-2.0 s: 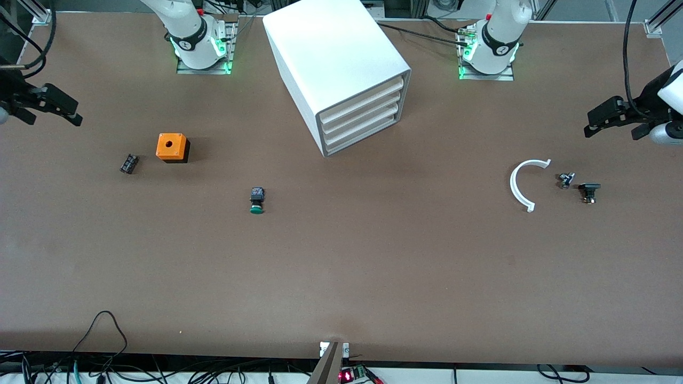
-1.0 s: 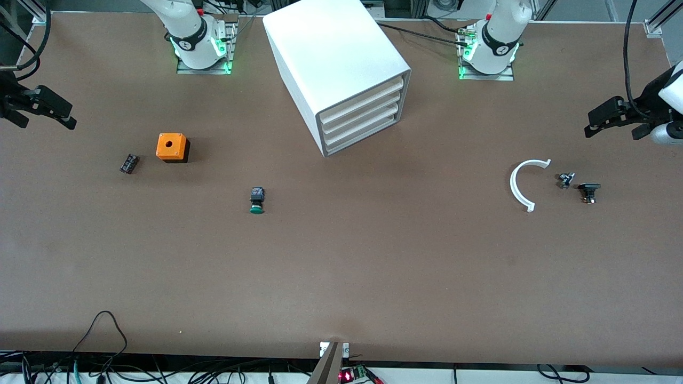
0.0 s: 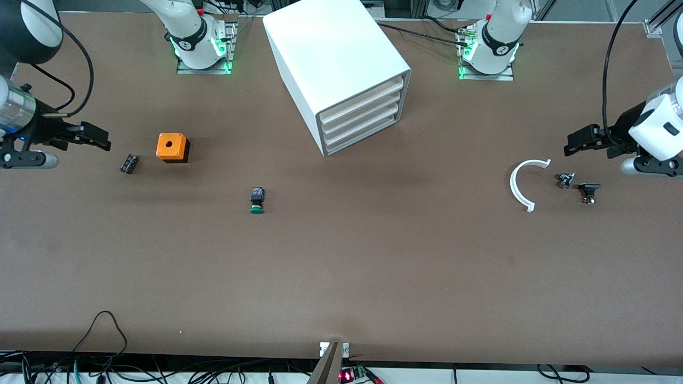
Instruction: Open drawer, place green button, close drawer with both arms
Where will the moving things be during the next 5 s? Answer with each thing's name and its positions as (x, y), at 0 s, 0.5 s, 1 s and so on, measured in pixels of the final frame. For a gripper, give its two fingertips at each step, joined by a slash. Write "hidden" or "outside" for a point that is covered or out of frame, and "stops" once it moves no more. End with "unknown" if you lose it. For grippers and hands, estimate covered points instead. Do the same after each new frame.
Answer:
white drawer: (346, 110) (346, 110) (346, 110) (346, 110) (346, 110) (346, 110) (350, 113) (360, 124) (370, 136) (379, 148) (379, 148)
robot's left gripper: (566, 152)/(605, 155) (510, 162)/(544, 168) (439, 164)/(466, 172) (404, 151)/(422, 160) (382, 125)/(396, 135) (371, 115)/(382, 124) (371, 117)/(375, 120) (400, 155)/(403, 157) (406, 171)/(414, 175) (439, 196)/(458, 207) (494, 190)/(521, 205)
robot's right gripper: (69, 146)/(108, 147) (100, 159)/(138, 157) (135, 177)/(169, 174) (189, 186)/(220, 186) (212, 188)/(241, 186) (227, 189)/(255, 188) (236, 191)/(263, 192) (238, 192)/(265, 193) (238, 194)/(262, 193) (246, 197)/(258, 196) (248, 205)/(261, 205)

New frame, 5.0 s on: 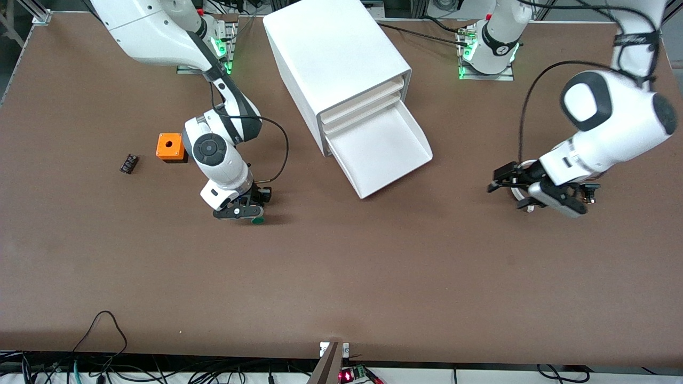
green push button: (257, 210) (262, 215) (307, 198) (350, 169) (367, 150) hidden hidden hidden hidden hidden (378, 146)
robot's left gripper: (493, 190)/(521, 205) (559, 159)/(596, 175) (581, 149)/(624, 158) (582, 148)/(625, 154) (586, 149)/(630, 154) (585, 149)/(630, 154) (586, 149)/(630, 154) (585, 149)/(629, 154) (580, 150)/(624, 156) (511, 171)/(550, 170) (447, 198)/(477, 190)
robot's right gripper: (248, 205)/(261, 204) (251, 208)/(265, 205) (298, 199)/(309, 188) (339, 179)/(344, 166) (364, 158)/(364, 145) (370, 157)/(368, 144) (371, 154)/(368, 142) (370, 155)/(367, 142) (377, 164)/(373, 136) (342, 180)/(350, 148) (253, 195)/(287, 175)

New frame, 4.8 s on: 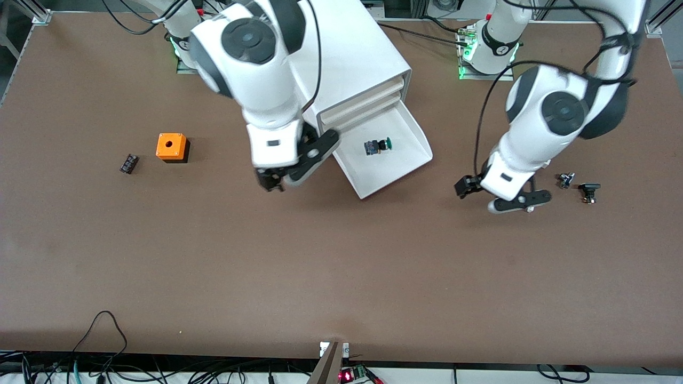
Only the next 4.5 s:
green push button: (378, 146) (378, 146) (375, 143) (368, 134) hidden hidden hidden hidden hidden hidden
white drawer: (379, 148) (379, 148) (375, 144) (364, 132) (346, 110) stops
robot's left gripper: (462, 195)/(494, 189) (416, 197)/(442, 185) (394, 191)/(418, 178) (372, 169)/(397, 159) (354, 138)/(380, 133) (353, 136)/(379, 132) (390, 176)/(416, 166) (458, 174)/(494, 168) (565, 152)/(609, 154) (589, 148)/(636, 154)
robot's right gripper: (281, 188)/(309, 161) (208, 200)/(247, 199) (111, 189)/(151, 200) (63, 173)/(103, 182) (38, 155)/(80, 159) (42, 135)/(83, 140) (46, 125)/(86, 128) (51, 127)/(91, 130) stops

